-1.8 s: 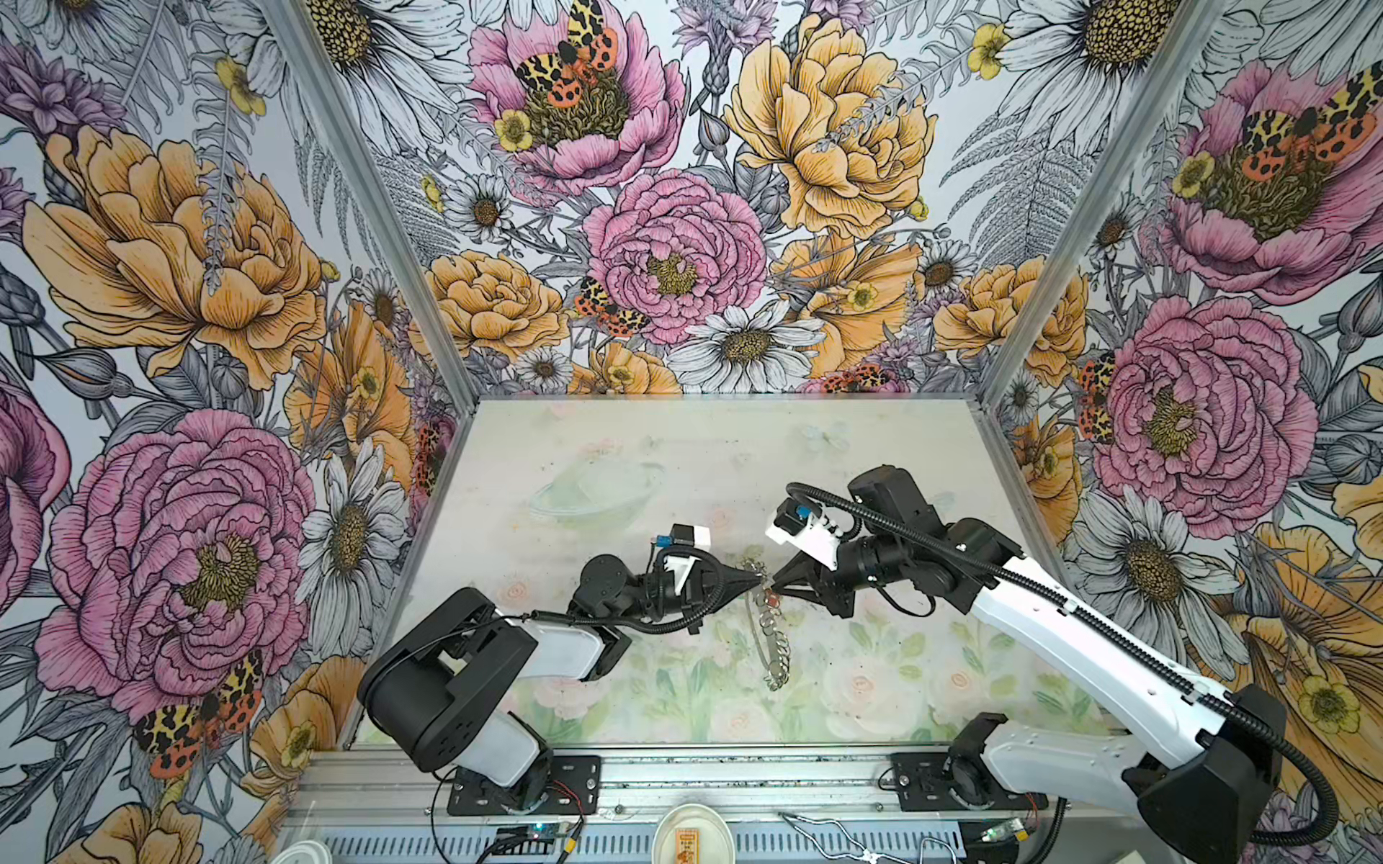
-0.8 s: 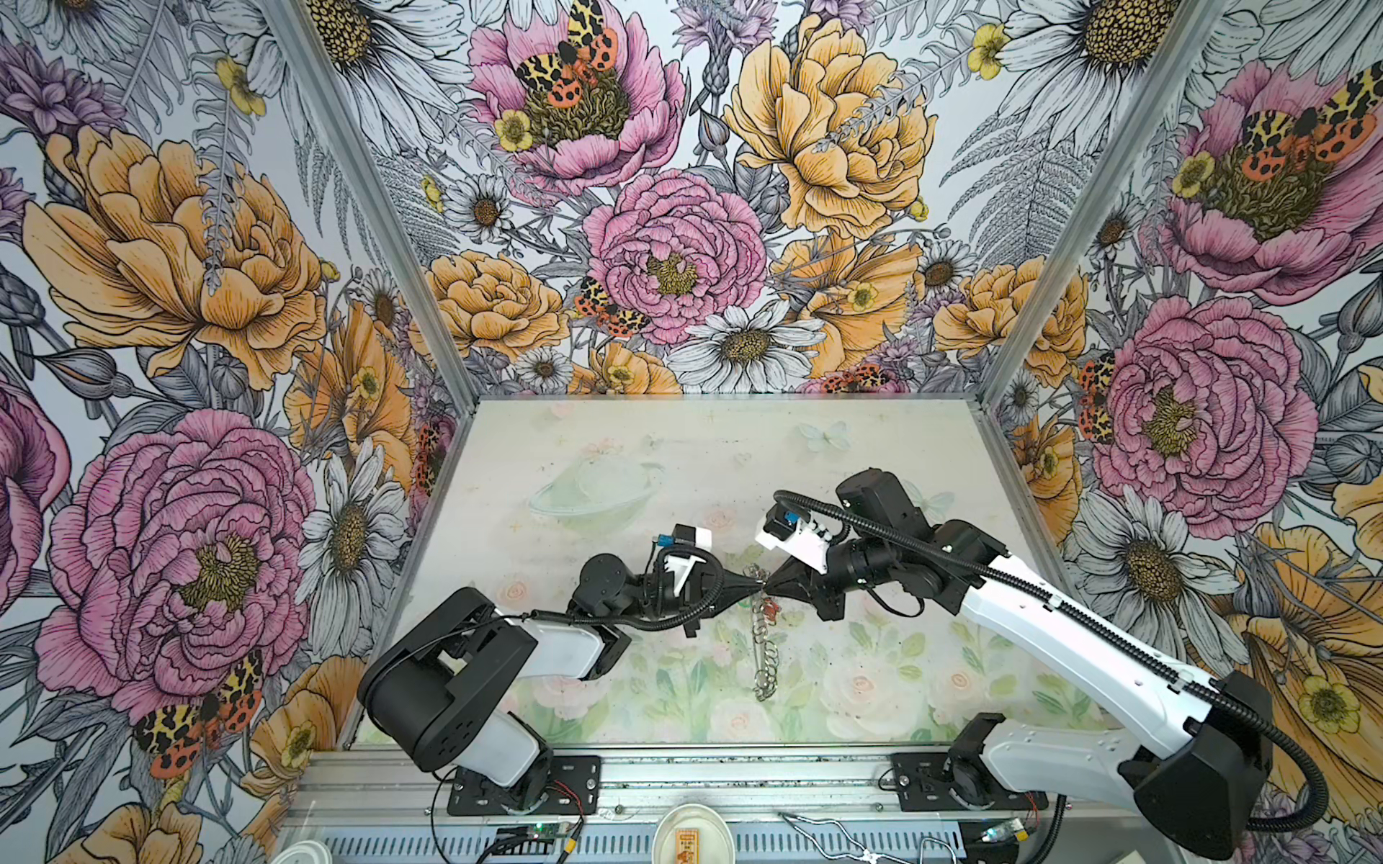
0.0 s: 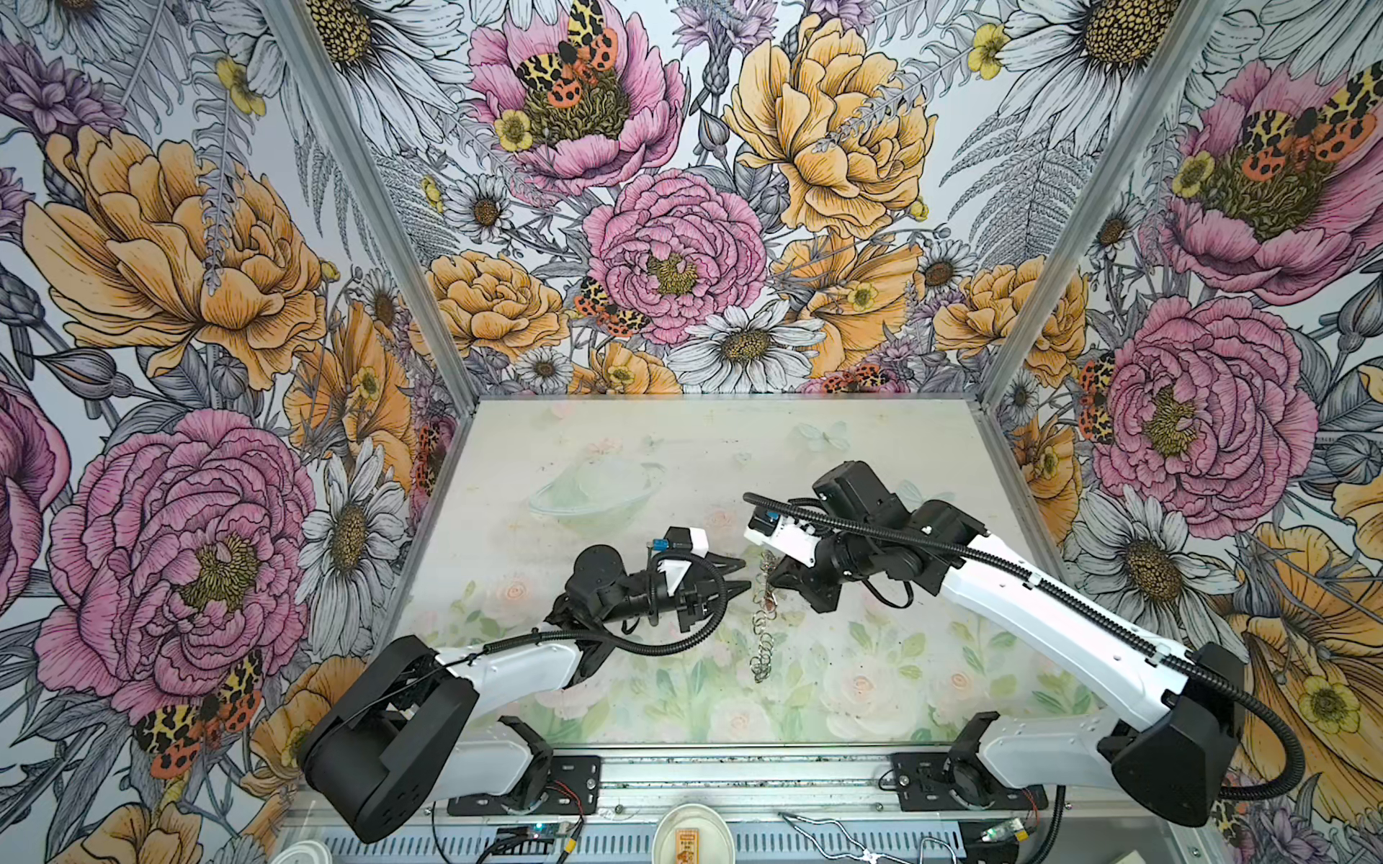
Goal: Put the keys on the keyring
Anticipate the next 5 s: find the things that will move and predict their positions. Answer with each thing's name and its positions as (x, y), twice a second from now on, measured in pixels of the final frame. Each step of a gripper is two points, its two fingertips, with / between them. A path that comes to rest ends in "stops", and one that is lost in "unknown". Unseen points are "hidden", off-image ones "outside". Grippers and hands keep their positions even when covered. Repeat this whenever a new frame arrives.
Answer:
robot's right gripper: (772, 582)/(772, 581) (765, 587)/(765, 587) (762, 590)/(762, 590) (763, 591)/(763, 590) (764, 589)/(764, 588) (778, 581)/(782, 570) (768, 572)/(771, 564) (759, 572)/(761, 566) (781, 556)/(786, 548) (774, 591)/(777, 579) (766, 593)/(768, 584)

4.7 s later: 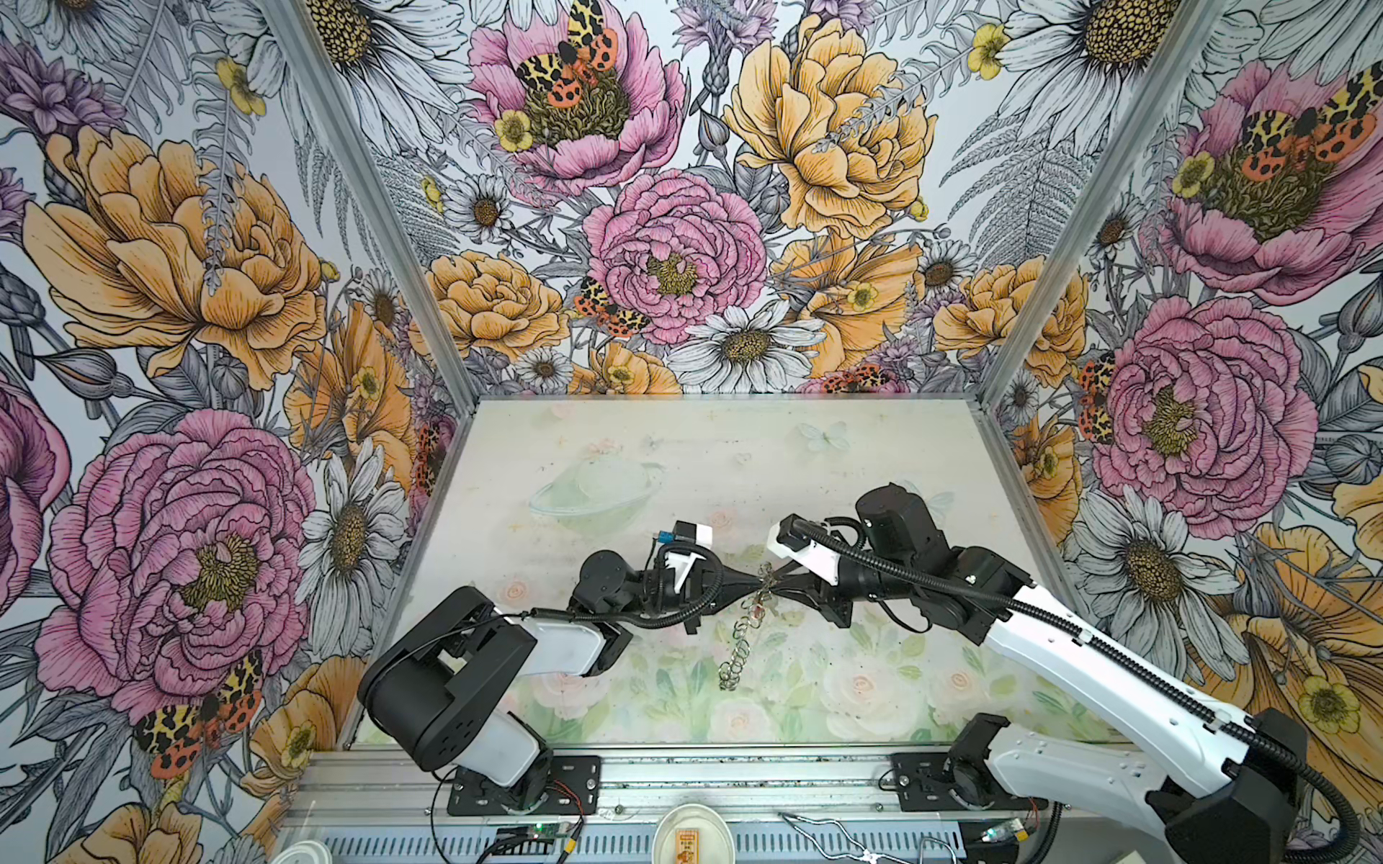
metal keyring plate with small rings: (746, 626) (752, 626) (758, 622) (755, 627) (748, 627) (743, 626) (743, 624) (743, 623) (757, 607) (770, 567) (750, 510)
robot's left gripper: (761, 583)/(761, 584) (764, 583)/(764, 584) (751, 567)/(753, 583) (751, 580)/(754, 598) (755, 584)/(757, 591) (758, 588)/(758, 588) (757, 577)/(757, 578) (759, 574)/(759, 575) (761, 564)/(761, 564) (754, 536)/(754, 536) (723, 482)/(723, 482)
robot's right gripper: (771, 589)/(774, 578) (765, 589)/(765, 588) (770, 587)/(771, 587) (764, 589)/(764, 589) (762, 595)/(762, 594) (764, 592)/(766, 585) (771, 584)/(774, 575) (760, 585)/(764, 576) (768, 568)/(773, 558) (812, 534)/(834, 519) (814, 546)/(839, 536)

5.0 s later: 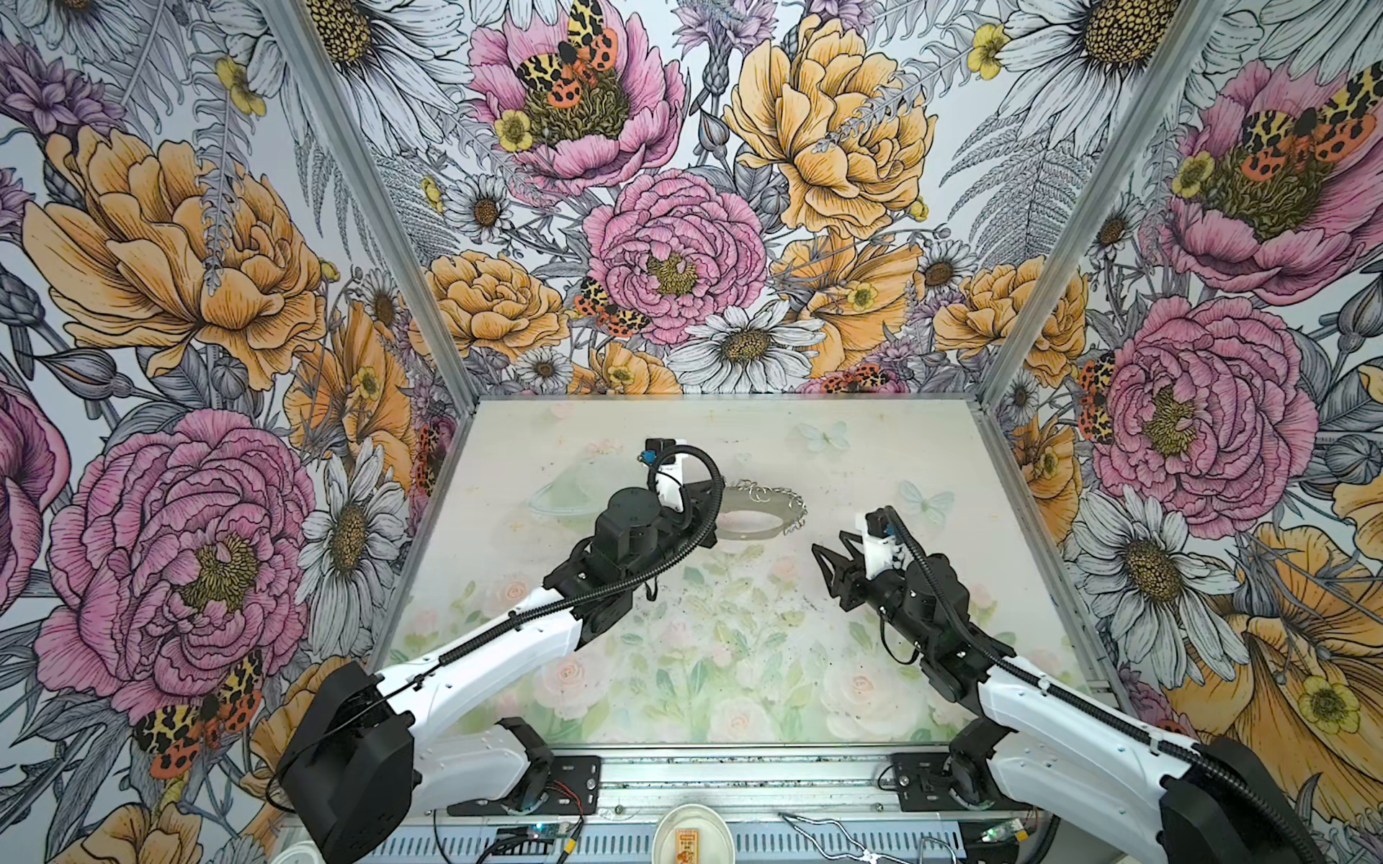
metal keyring plate with small rings: (750, 510) (774, 480) (780, 469) (776, 465) (769, 482) (767, 489) (767, 492) (762, 522) (729, 523) (783, 534) (815, 543)
green-tagged key: hidden (715, 527) (724, 521) (720, 517) (711, 525) hidden hidden (768, 584) (731, 576) (770, 600) (780, 598)
robot's left gripper: (723, 482)/(723, 482) (736, 452)/(736, 452) (739, 447)/(739, 447) (728, 440)/(729, 440) (725, 453)/(725, 453) (716, 448)/(716, 448) (662, 456)/(683, 450) (604, 489)/(631, 479) (551, 508)/(580, 494) (555, 517)/(585, 502) (559, 518)/(590, 503)
robot's right gripper: (814, 546)/(839, 536) (780, 539)/(799, 525) (774, 515)/(790, 495) (772, 502)/(786, 481) (775, 499)/(778, 491) (775, 498)/(775, 497) (776, 483)/(777, 483) (781, 520)/(781, 520) (713, 512)/(714, 512) (792, 522)/(793, 522) (839, 535)/(848, 535)

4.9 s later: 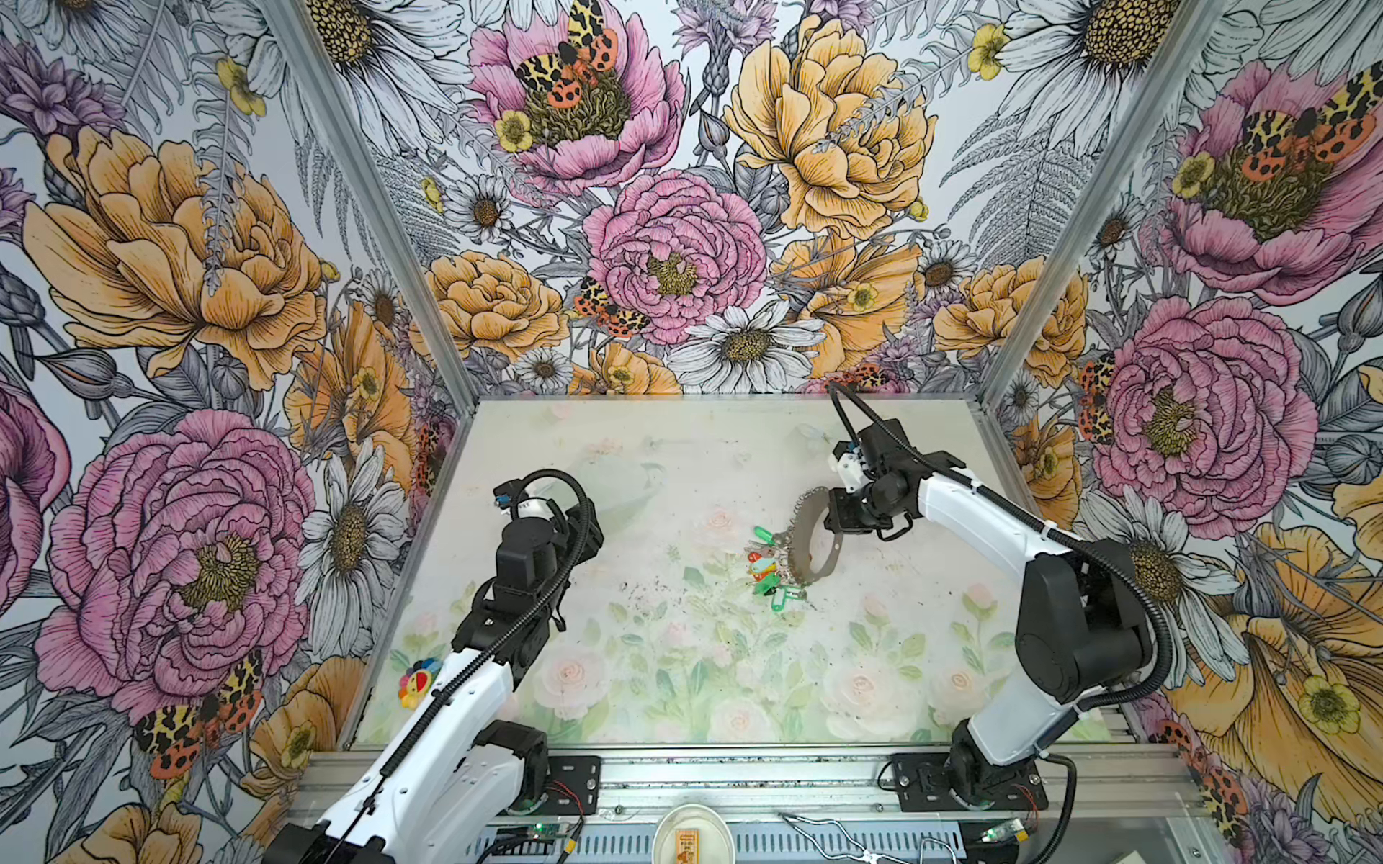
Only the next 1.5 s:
metal keyring plate with small rings: (813, 538) (825, 563) stops
robot's left gripper: (558, 518)/(590, 502) (544, 520)/(595, 499) (507, 515)/(565, 501) (527, 500)/(582, 499)
robot's right gripper: (828, 525)/(830, 525) (891, 520)/(921, 519) (904, 508)/(940, 507) (906, 511)/(945, 512)

